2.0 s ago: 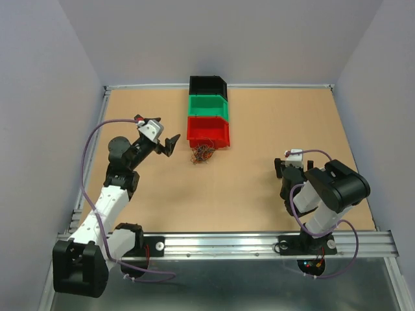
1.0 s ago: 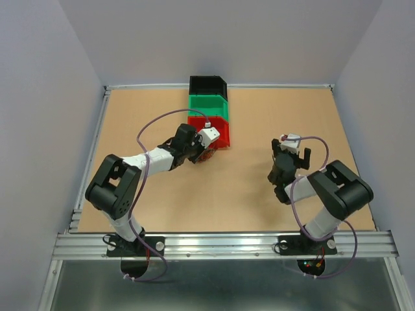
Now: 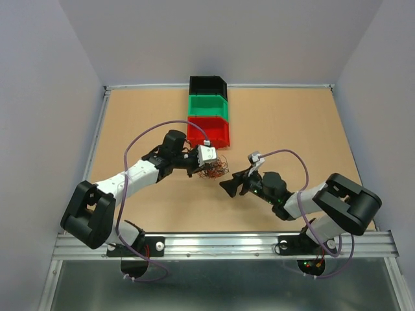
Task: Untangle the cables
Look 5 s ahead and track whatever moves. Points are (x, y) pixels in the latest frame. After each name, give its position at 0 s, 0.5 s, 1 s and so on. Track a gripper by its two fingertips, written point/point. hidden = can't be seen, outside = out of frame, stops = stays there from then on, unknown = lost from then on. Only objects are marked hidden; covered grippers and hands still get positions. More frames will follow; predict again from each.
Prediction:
thin orange cable: (213, 168) (212, 168) (192, 136) (192, 143) (192, 155) (193, 165) (202, 157) (212, 116) (180, 89) (164, 91) hidden
thin dark brown cable: (213, 168) (211, 169) (185, 134) (185, 143) (186, 157) (187, 170) (198, 160) (210, 118) (176, 93) (164, 97) hidden
thin black cable: (214, 168) (213, 169) (208, 140) (203, 146) (197, 157) (192, 166) (202, 155) (215, 105) (188, 79) (165, 87) hidden
robot's left gripper: (210, 168)/(210, 168) (210, 170)/(210, 170) (161, 123)/(161, 123) (195, 147)/(195, 147) (186, 133)/(198, 153) (206, 136)/(214, 159) (214, 141)/(219, 150) (217, 107)/(217, 107) (182, 78)/(182, 78) (147, 77)/(151, 78) (144, 115)/(147, 115)
robot's right gripper: (219, 182)/(231, 174) (220, 175)/(220, 175) (284, 156)/(284, 156) (256, 179)/(256, 179) (236, 160)/(236, 160) (224, 139)/(224, 139) (223, 128)/(223, 128) (238, 23)/(238, 23) (236, 36)/(236, 36) (332, 2)/(332, 2) outside

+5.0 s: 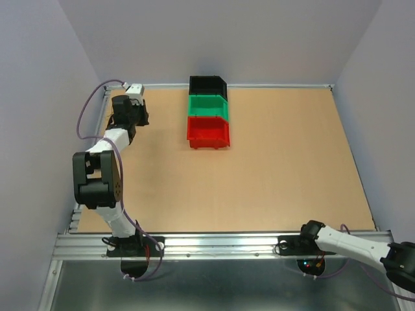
thin orange cable: hidden (121, 117) (127, 119) (134, 122) (172, 128) (184, 160) (188, 178) (187, 187) (200, 149) (152, 132) (187, 147)
thin dark brown cable: hidden (118, 117) (132, 118) (138, 122) (172, 132) (183, 164) (187, 182) (187, 190) (195, 149) (148, 131) (185, 150)
thin black cable: hidden (119, 116) (130, 119) (137, 122) (174, 130) (185, 162) (190, 180) (189, 189) (210, 154) (217, 143) (221, 174)
robot's left gripper: (144, 115)/(147, 115) (161, 112)/(164, 113) (117, 109)/(138, 109) (139, 112)/(139, 112) (181, 119)/(181, 119) (199, 161)/(199, 161) (203, 177)/(203, 177) (203, 184)/(203, 184) (185, 139)/(185, 139) (130, 120)/(130, 120) (181, 133)/(181, 133)
robot's right gripper: outside (278, 70)/(278, 70) (230, 110)/(252, 106) (232, 138)/(251, 133) (222, 168)/(237, 159) (220, 181)/(230, 166) (215, 188)/(224, 172) (200, 184)/(202, 177) (244, 165)/(244, 165) (288, 164)/(288, 164) (244, 174)/(260, 170)

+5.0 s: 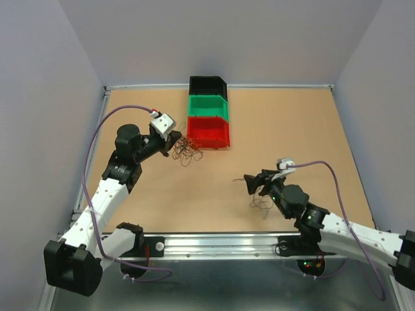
thin orange cable: (187, 147) (194, 165) (190, 170) (202, 141) (191, 139) (181, 137) (190, 144) (185, 150) (181, 137) (178, 129) (197, 132)
thin dark brown cable: (185, 150) (193, 168) (189, 173) (199, 143) (188, 138) (178, 134) (187, 148) (184, 162) (178, 150) (123, 105) (105, 93)
thin black cable: (221, 174) (215, 181) (213, 183) (220, 174) (224, 178) (227, 183) (230, 186) (229, 187) (229, 187) (234, 187) (239, 187)
robot's left gripper: (181, 133)/(181, 133) (195, 153)/(195, 153) (196, 157)/(196, 157) (181, 116)/(181, 116) (112, 75)/(112, 75) (178, 114)/(179, 114) (191, 129)/(191, 130) (191, 131)/(191, 131) (180, 107)/(180, 107) (82, 40)/(82, 40) (87, 71)/(87, 71)
robot's right gripper: (244, 174)/(260, 170) (202, 179)/(214, 161) (193, 165)/(193, 165) (224, 159)/(224, 159) (259, 167)/(259, 167) (234, 177)/(250, 169) (198, 170)/(210, 151) (185, 146)/(185, 146) (187, 141)/(187, 141) (235, 174)/(235, 174) (266, 167)/(266, 167)

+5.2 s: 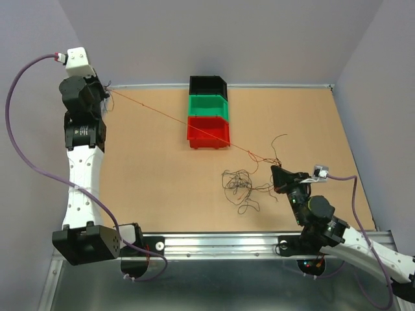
thin orange cable: (209, 137) (214, 167) (216, 167) (220, 170) (213, 167) (216, 162) (219, 158) (221, 157) (222, 157) (232, 160) (246, 165)
thin dark brown cable: (107, 97) (155, 126) (176, 148) (177, 156) (176, 156) (198, 169) (211, 162) (212, 161) (212, 163) (187, 141) (160, 126)
robot's left gripper: (92, 77)/(92, 77) (164, 107)/(164, 107) (180, 120)/(180, 120) (186, 130)/(186, 130) (188, 136)/(188, 136) (182, 123)/(193, 141) (187, 136)/(194, 158) (205, 142)/(210, 162) (214, 150)/(214, 150) (153, 109)/(153, 109) (132, 108)/(132, 108)
robot's right gripper: (273, 165)/(273, 165) (259, 171)/(275, 171) (217, 179)/(232, 166) (191, 169)/(199, 156) (183, 155)/(185, 151) (207, 150)/(207, 150) (223, 145)/(223, 145) (219, 138)/(219, 138) (217, 136)/(217, 136) (257, 167)/(257, 167) (281, 168)/(281, 168)

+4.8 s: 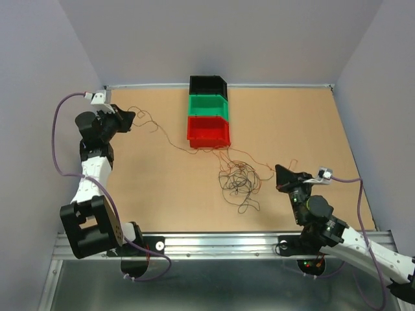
thin orange cable: (244, 165) (248, 166) (251, 165) (251, 165) (250, 165) (250, 165) (249, 165) (246, 167) (236, 166) (230, 166) (227, 167)
thin dark brown cable: (160, 129) (159, 121) (101, 46) (139, 79) (188, 82) (201, 102) (200, 126) (184, 145) (184, 157) stops
red plastic bin: (208, 132) (208, 132) (208, 132) (208, 132) (208, 132) (208, 133) (203, 137) (180, 156) (173, 156) stops
green plastic bin: (208, 108) (208, 108) (208, 108) (208, 108) (208, 108) (208, 108) (205, 112) (191, 131) (187, 132) stops
black plastic bin: (208, 87) (208, 87) (208, 87) (208, 87) (208, 87) (208, 87) (207, 92) (201, 108) stops
robot's left gripper: (134, 112)/(134, 112) (131, 103)/(131, 103) (89, 42)/(89, 42) (131, 57)/(131, 57) (191, 74)/(191, 74) (216, 107)/(216, 107) (206, 141)/(206, 141) (167, 148)/(168, 154) (167, 100)/(179, 122) (185, 119)/(198, 139) (196, 117)/(209, 140)
robot's right gripper: (277, 165)/(277, 165) (279, 171)/(279, 171) (280, 172)/(280, 172) (277, 173)/(277, 173) (275, 174)/(275, 174) (273, 174)/(273, 174) (272, 174)/(272, 174) (269, 175)/(269, 175) (243, 164)/(243, 164) (231, 168)/(231, 168) (223, 157)/(223, 157)

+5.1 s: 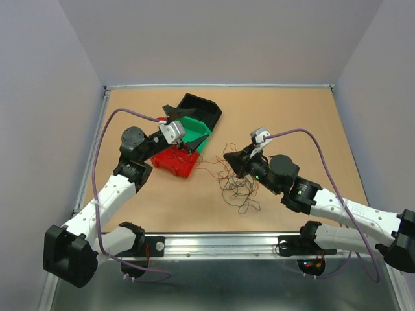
thin orange cable: (226, 167) (224, 168) (222, 171) (219, 169) (220, 168) (222, 165) (214, 114) (185, 66) (174, 49) (180, 68) (182, 99)
thin dark brown cable: (184, 157) (184, 157) (184, 157) (184, 157) (184, 157) (184, 157) (184, 157) (184, 157) (184, 157) (188, 158) (194, 160)
robot's left gripper: (196, 110)/(209, 134) (205, 133)/(213, 157) (200, 136)/(209, 161) (201, 132)/(209, 157) (207, 140)/(212, 164) (210, 145)/(210, 145) (213, 86)/(213, 86) (167, 7)/(167, 7) (166, 14)/(166, 14) (185, 44)/(185, 44) (182, 85)/(182, 85)
robot's right gripper: (223, 155)/(223, 155) (210, 155)/(210, 155) (208, 154)/(208, 154) (209, 154)/(209, 154) (209, 148)/(209, 148) (212, 153)/(217, 149) (208, 168)/(226, 155) (246, 170)/(246, 170) (256, 164)/(272, 166) (251, 170)/(268, 169) (251, 170)/(266, 167)

